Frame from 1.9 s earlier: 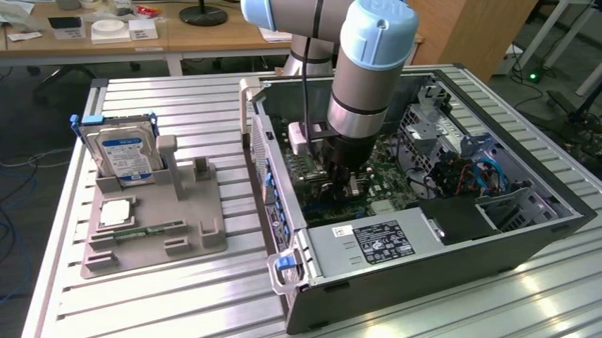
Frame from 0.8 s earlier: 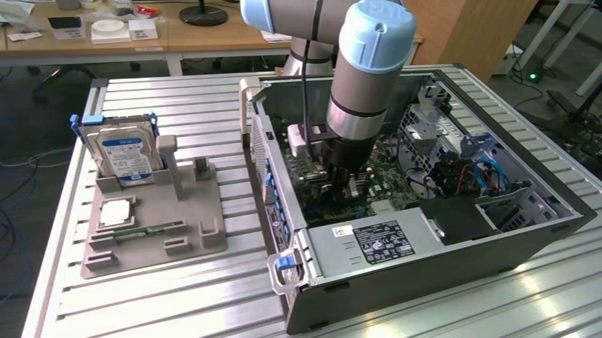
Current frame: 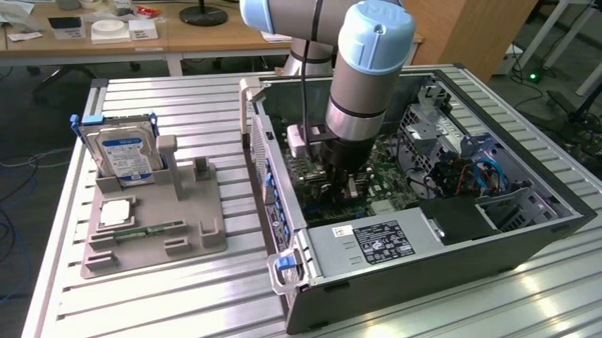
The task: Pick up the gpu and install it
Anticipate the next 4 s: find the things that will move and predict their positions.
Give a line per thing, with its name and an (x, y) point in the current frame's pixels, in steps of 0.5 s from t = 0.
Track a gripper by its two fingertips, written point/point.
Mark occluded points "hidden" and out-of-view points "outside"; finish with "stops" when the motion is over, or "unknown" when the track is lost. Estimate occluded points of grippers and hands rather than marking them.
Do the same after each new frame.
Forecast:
gripper: (330, 196)/(333, 205) (330, 194)/(334, 205) (332, 188)/(336, 200) (333, 182)/(338, 194) (335, 178)/(339, 190) (335, 176)/(340, 188) (337, 179)/(339, 184) stops

